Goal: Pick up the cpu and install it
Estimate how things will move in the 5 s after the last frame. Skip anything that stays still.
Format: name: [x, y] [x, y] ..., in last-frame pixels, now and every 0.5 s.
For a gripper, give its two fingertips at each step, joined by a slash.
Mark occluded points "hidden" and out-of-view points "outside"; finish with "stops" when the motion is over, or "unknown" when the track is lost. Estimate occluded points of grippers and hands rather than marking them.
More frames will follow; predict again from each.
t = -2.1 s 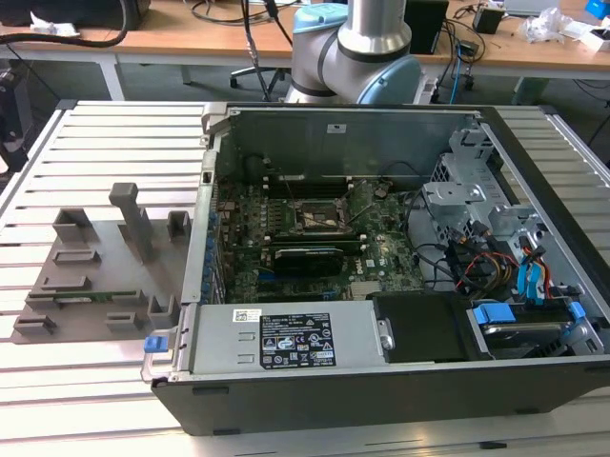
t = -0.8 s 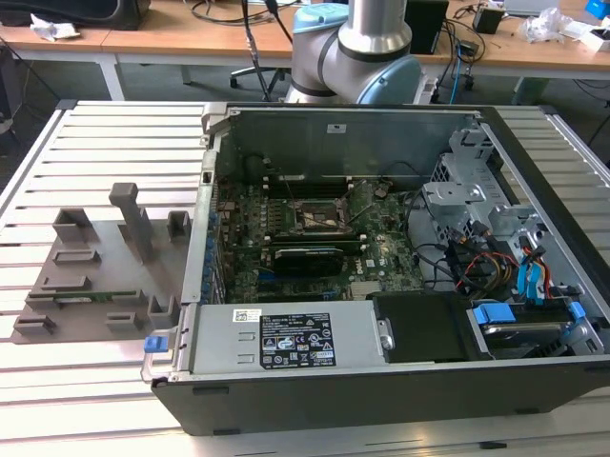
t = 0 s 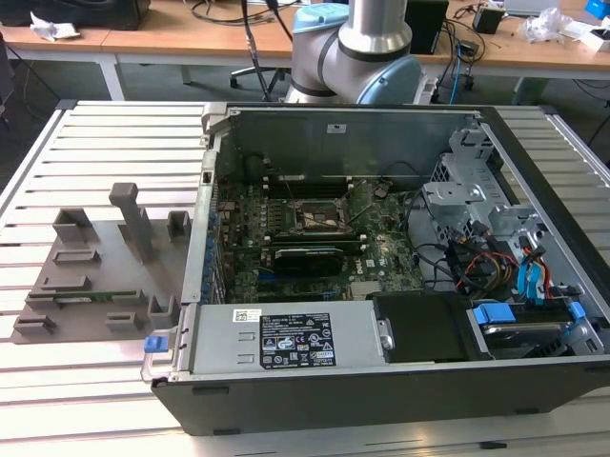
square silver CPU: hidden hidden hidden hidden hidden hidden hidden hidden [3, 119] [11, 122] [24, 127]
gripper: [0, 143]/outside outside outside outside outside outside outside [11, 121]/outside [27, 125]/outside [38, 129]/outside [54, 134]/[5, 134]

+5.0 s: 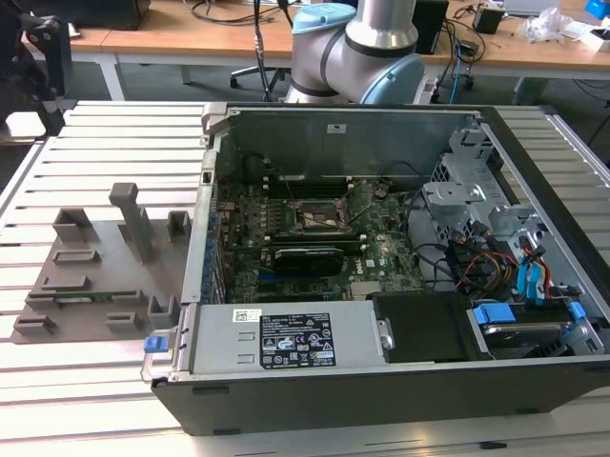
square silver CPU: [24, 127] [39, 133] [54, 139] [63, 141] [72, 143] [81, 144] [89, 144] [96, 145] [104, 146] [120, 147] [138, 148]
gripper: [54, 134]/[5, 134] [77, 143]/[30, 143] [85, 146]/[38, 146] [92, 148]/[45, 149] [103, 150]/[57, 151] [111, 151]/[65, 152] [118, 151]/[73, 152] [126, 151]/[80, 152] [132, 152]/[87, 153] [147, 154]/[103, 155] [164, 155]/[120, 156]

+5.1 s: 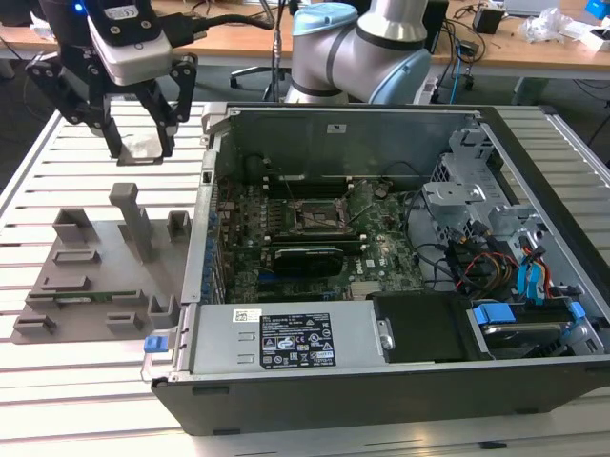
square silver CPU: [141, 149] [153, 149] [163, 150] [174, 151] [184, 151] [194, 152] [203, 153] [213, 153] [223, 154] [234, 156] [248, 157]
gripper: [165, 155]/[122, 156] [180, 155]/[136, 156] [188, 156]/[145, 157] [200, 156]/[157, 157] [208, 157]/[165, 157] [216, 157]/[174, 158] [226, 158]/[184, 159] [235, 159]/[194, 159] [245, 160]/[204, 161] [254, 164]/[214, 165] [269, 163]/[231, 164]

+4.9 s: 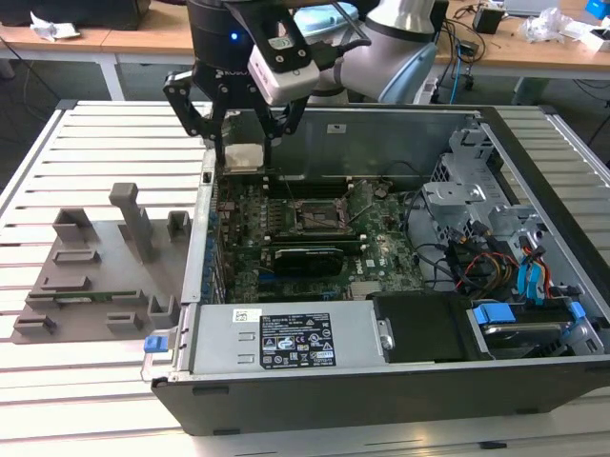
square silver CPU: [243, 157] [259, 158] [268, 158] [276, 159] [287, 159] [300, 159] [310, 159] [320, 160] [330, 160] [335, 161] [335, 162]
gripper: [267, 163]/[228, 164] [278, 163]/[240, 164] [288, 164]/[250, 164] [296, 164]/[258, 165] [309, 165]/[272, 166] [319, 165]/[282, 166] [327, 166]/[291, 167] [339, 166]/[304, 167] [347, 166]/[312, 167] [353, 166]/[318, 166] [353, 166]/[320, 167]

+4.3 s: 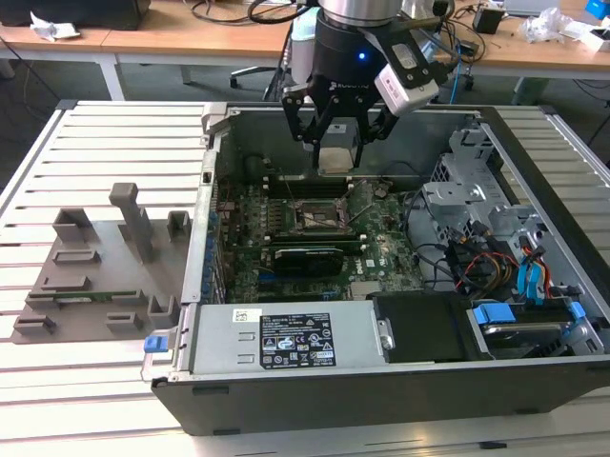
square silver CPU: [335, 160] [335, 162] [335, 163] [335, 165] [335, 169] [335, 171] [334, 172] [334, 175] stops
gripper: [351, 166]/[316, 167] [354, 165]/[320, 166] [352, 167]/[319, 167] [351, 170]/[318, 170] [350, 173]/[317, 174] [349, 175]/[317, 176] [349, 176]/[317, 177] [348, 179]/[317, 180] stops

